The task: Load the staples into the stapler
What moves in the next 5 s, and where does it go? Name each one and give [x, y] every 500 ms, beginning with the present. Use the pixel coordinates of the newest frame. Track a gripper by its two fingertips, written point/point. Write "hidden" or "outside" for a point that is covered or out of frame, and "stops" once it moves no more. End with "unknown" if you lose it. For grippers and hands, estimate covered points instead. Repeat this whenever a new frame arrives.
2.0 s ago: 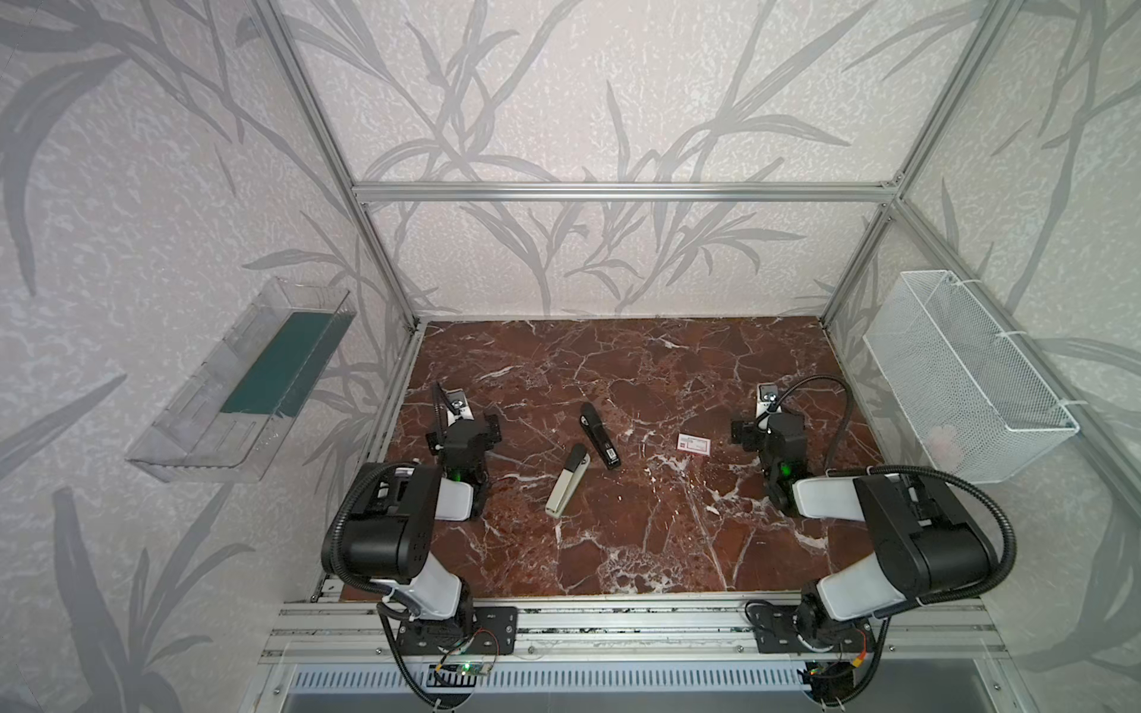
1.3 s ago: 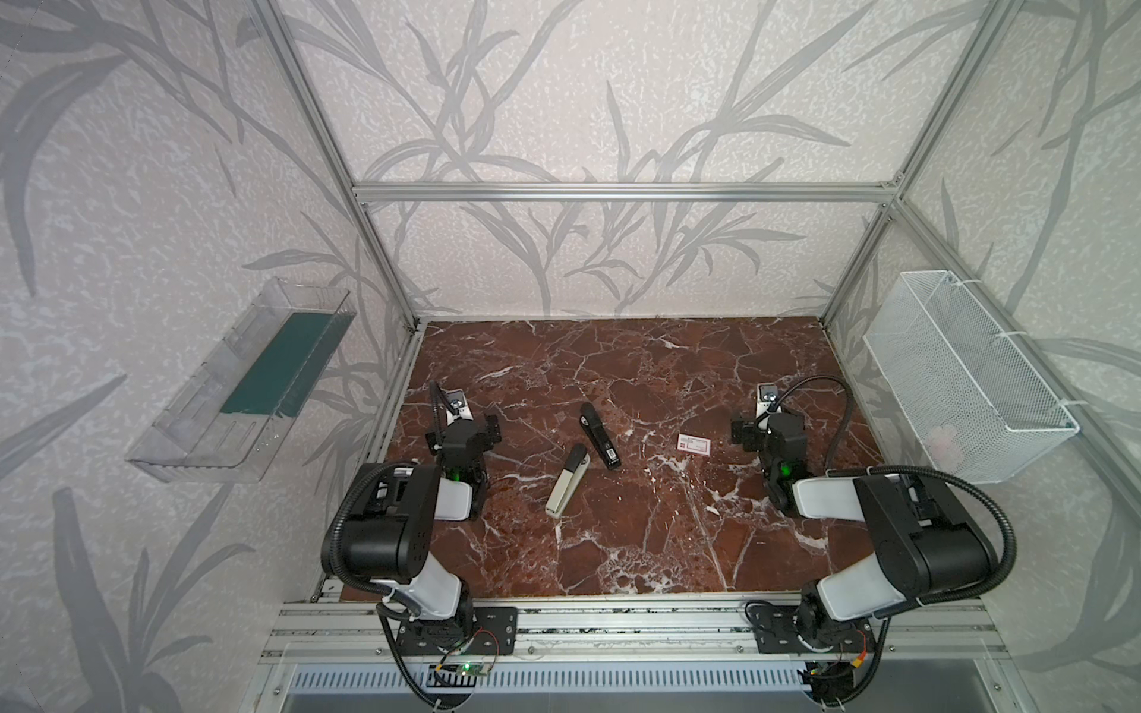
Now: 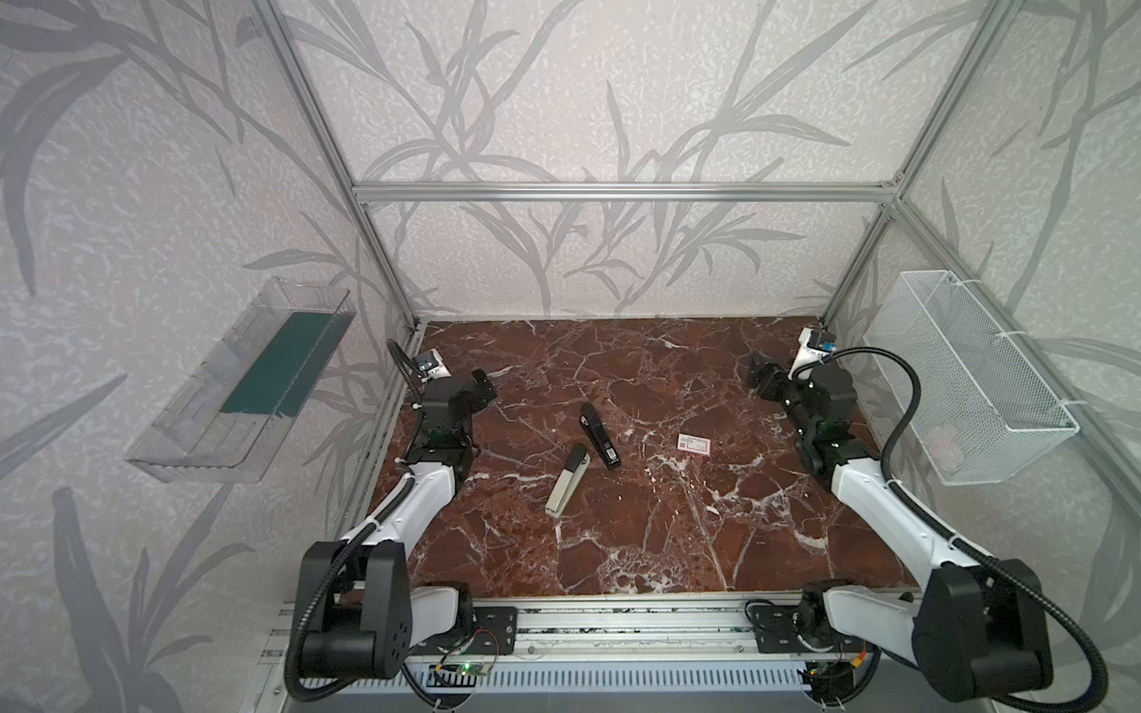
black stapler: [599, 435] [599, 435] [599, 435] [599, 435] [601, 437] [615, 421] [616, 417] [614, 419] [612, 416] [609, 398] [617, 395]
left gripper: [474, 373]/[492, 389] [508, 419]/[522, 438] [517, 427]/[530, 445] [522, 426]/[535, 446] [526, 421]/[540, 438] [533, 397]/[549, 414] [560, 387]/[577, 401] [578, 385]/[588, 397] [582, 385]/[588, 394] [566, 369]/[568, 379] [563, 361]/[567, 372]
right gripper: [749, 380]/[763, 360] [670, 396]/[686, 383] [611, 407]/[629, 401] [579, 414]/[599, 408] [581, 417]/[595, 412] [601, 399]/[615, 394] [608, 398]/[622, 393] [610, 399]/[624, 394] [614, 395]/[627, 389] [643, 397]/[649, 389] [666, 415]/[670, 405]

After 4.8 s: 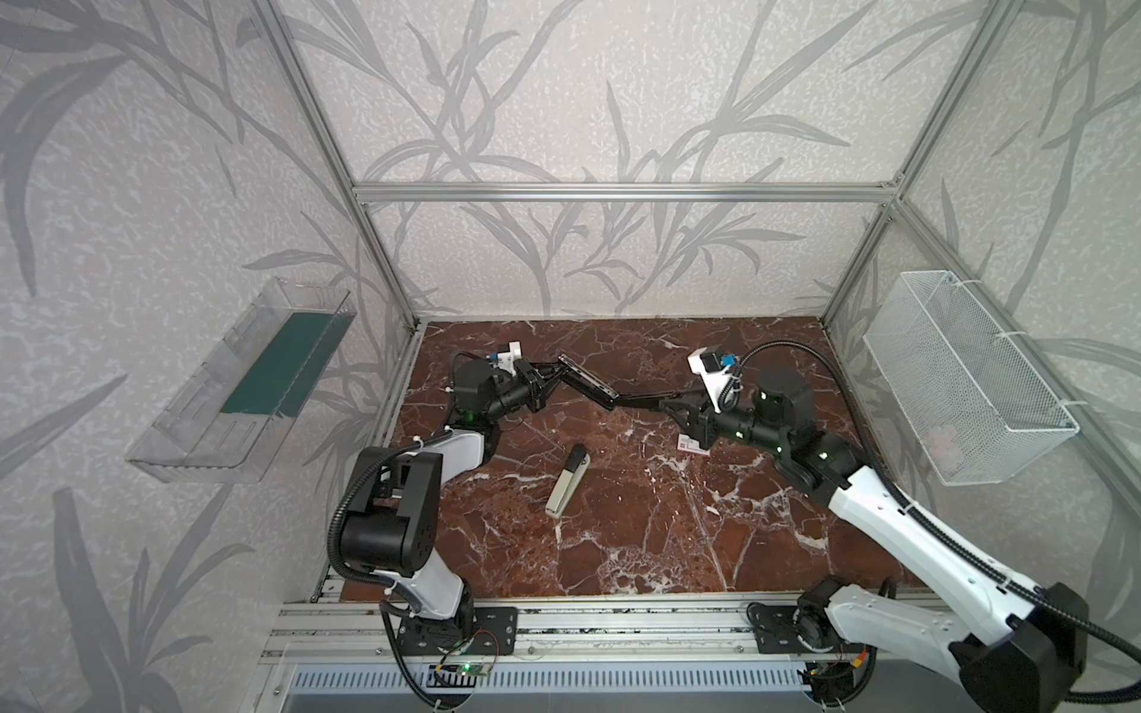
black stapler: [613, 392] [622, 399] [612, 391] [622, 403] [645, 426] [639, 419] [627, 412] [614, 414] [604, 422] stops
left gripper: [562, 362]/[565, 373] [565, 360]/[569, 371] [555, 354]/[559, 365] [568, 360]/[570, 372] [595, 373]/[597, 385] [590, 367]/[593, 379] [564, 370]/[570, 383] [529, 392]/[537, 405] [529, 413]/[536, 426] [563, 433]/[573, 446] [566, 463]/[591, 465]
right gripper: [661, 406]/[665, 397] [672, 428]/[678, 417] [672, 412]/[678, 400] [655, 405]/[663, 395] [629, 406]/[641, 399] [625, 401]/[638, 394] [614, 398]/[626, 392] [594, 406]/[605, 400] [583, 416]/[594, 411] [604, 406]/[622, 410] [640, 437]/[649, 423]

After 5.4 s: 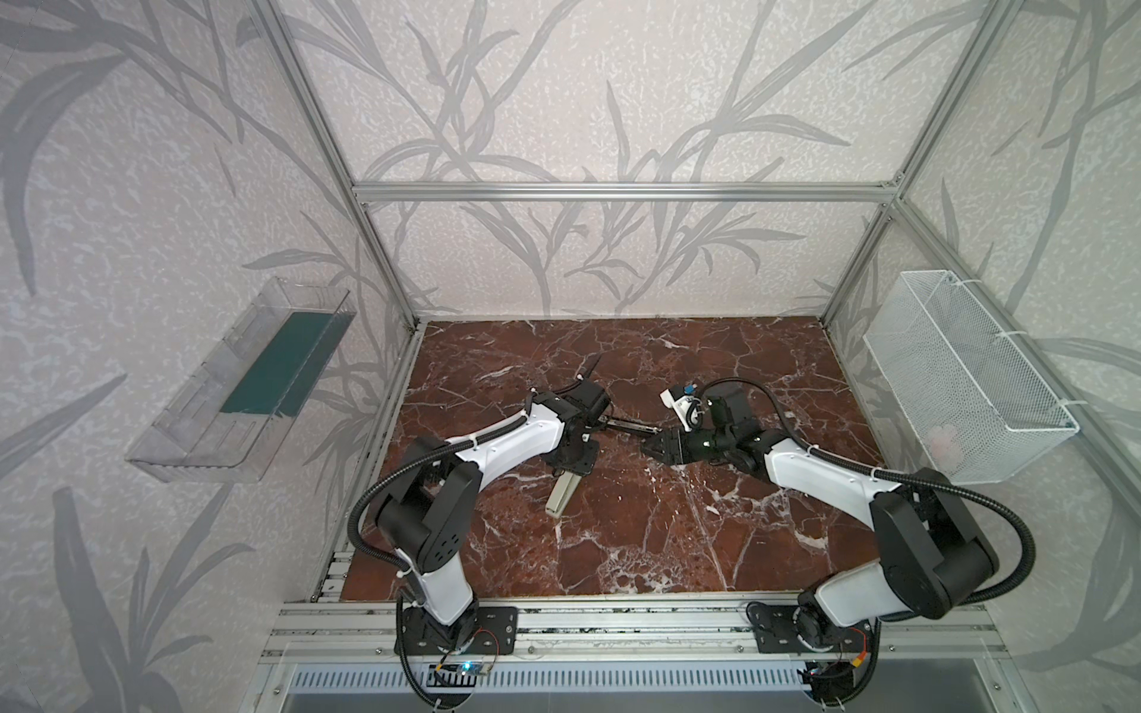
beige stapler: [567, 479] [574, 478] [608, 453] [621, 446] [629, 443] [636, 430] [634, 403] [636, 384] [638, 379] [634, 387] [623, 402]
left gripper: [563, 469]/[588, 471] [569, 463]/[588, 469] [603, 443]/[620, 451] [614, 438]/[630, 447] [617, 435]/[631, 445] [615, 420]/[624, 433] [592, 386]/[604, 396] [557, 383]/[572, 389] [546, 395]/[562, 392] [555, 405]/[569, 401] [554, 400]/[568, 406]
right gripper: [642, 451]/[649, 438] [640, 451]/[647, 438] [646, 438]/[654, 425] [654, 432]/[660, 419] [660, 427]/[664, 415] [665, 413]/[669, 403] [681, 393]/[685, 383] [696, 380]/[700, 370] [704, 379]/[708, 368] [699, 385]/[702, 374] [685, 395]/[689, 384]

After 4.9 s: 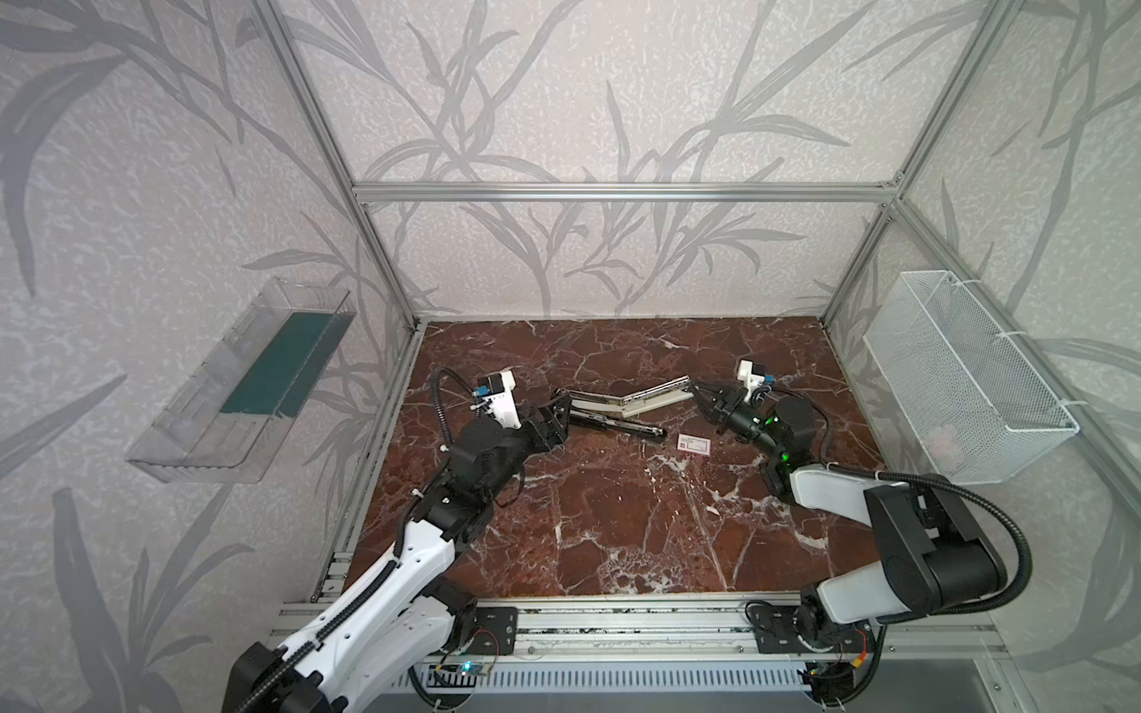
beige stapler: [626, 399] [614, 413] [603, 429] [594, 452] [592, 456] [589, 446] [585, 442] [582, 442] stops
left gripper: [556, 399]/[570, 405] [547, 405]/[560, 409] [540, 413]/[551, 419] [536, 419]/[545, 431] [538, 417]/[547, 429] [536, 411]/[544, 423] [528, 408]/[536, 423] [520, 410]/[528, 428] [511, 420]/[519, 438] [511, 422]/[518, 443] [541, 416]/[544, 446]
right gripper: [688, 392]/[692, 381] [673, 406]/[677, 395] [663, 421]/[668, 411] [656, 446]/[664, 435] [655, 452]/[664, 441] [652, 455]/[661, 443] [644, 452]/[653, 440] [638, 447]/[647, 435] [636, 443]/[645, 433] [639, 436]/[648, 425] [660, 416]/[670, 401]

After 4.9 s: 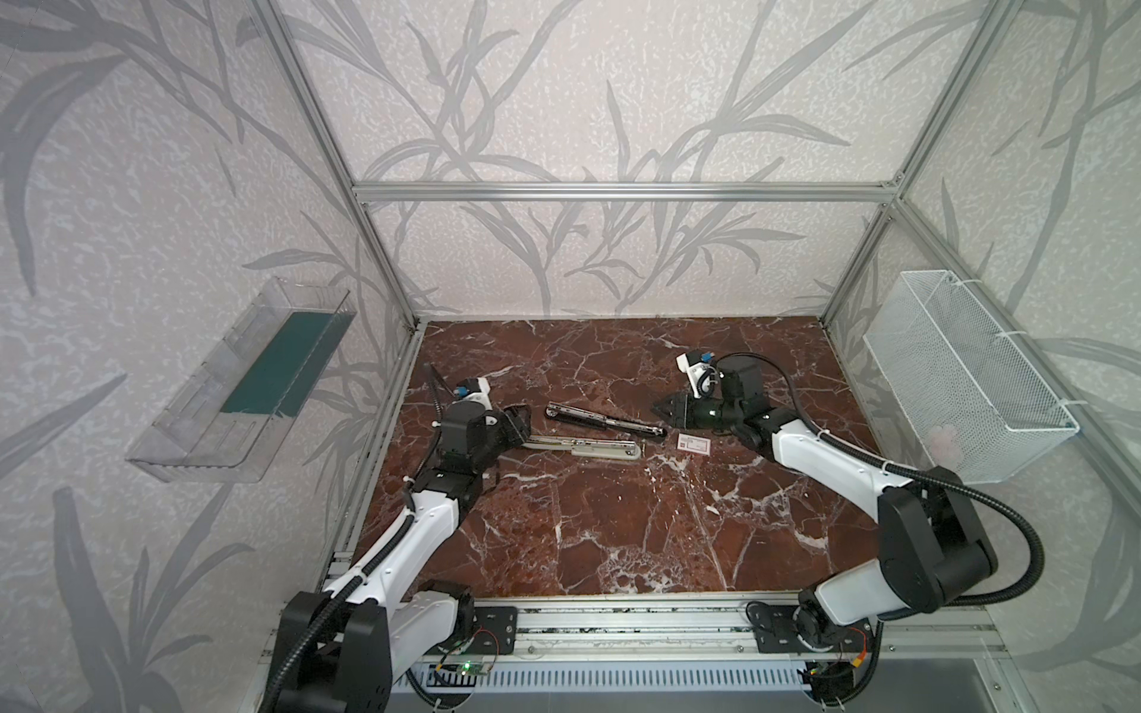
small white staple box: [693, 444] [693, 444] [693, 444] [693, 455] [692, 469] [694, 473] [695, 474] [694, 474] [692, 474] [692, 472] hidden
left gripper: [524, 406]/[528, 438] [606, 453]/[608, 474] [624, 458]/[620, 481] [631, 453]/[627, 477] [650, 447]/[645, 467] [651, 450]/[645, 470] [637, 457]/[633, 477] stops
right gripper: [654, 414]/[665, 399] [681, 426]/[692, 410] [678, 422]/[702, 430] [678, 439]/[704, 446] [687, 450]/[710, 457] [678, 469]/[704, 465] stops

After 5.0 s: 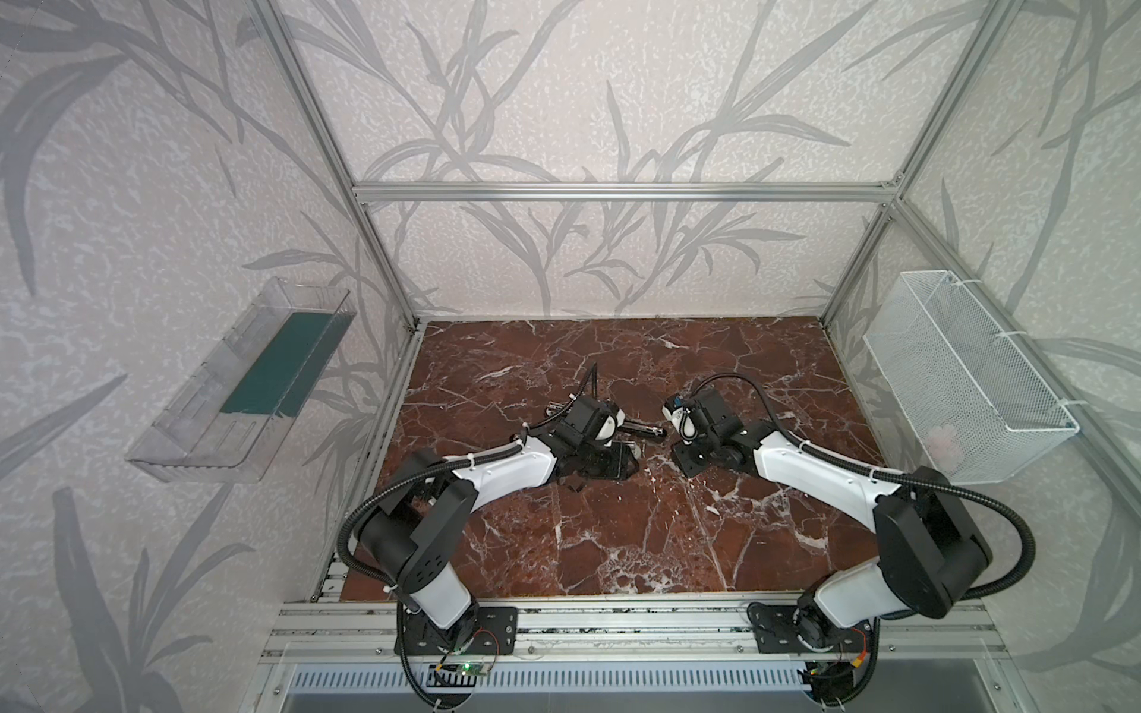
left gripper: [636, 456]/[633, 476] [620, 438]/[619, 453] [628, 453]/[625, 465] [630, 464]/[626, 475] [631, 466]/[627, 477] [629, 465]/[626, 475] [625, 464]/[623, 474] [627, 467]/[624, 477] [631, 472]/[628, 481] stops
right gripper: [679, 474]/[697, 467] [651, 481]/[667, 492] [643, 481]/[657, 489] [639, 481]/[653, 488] stops

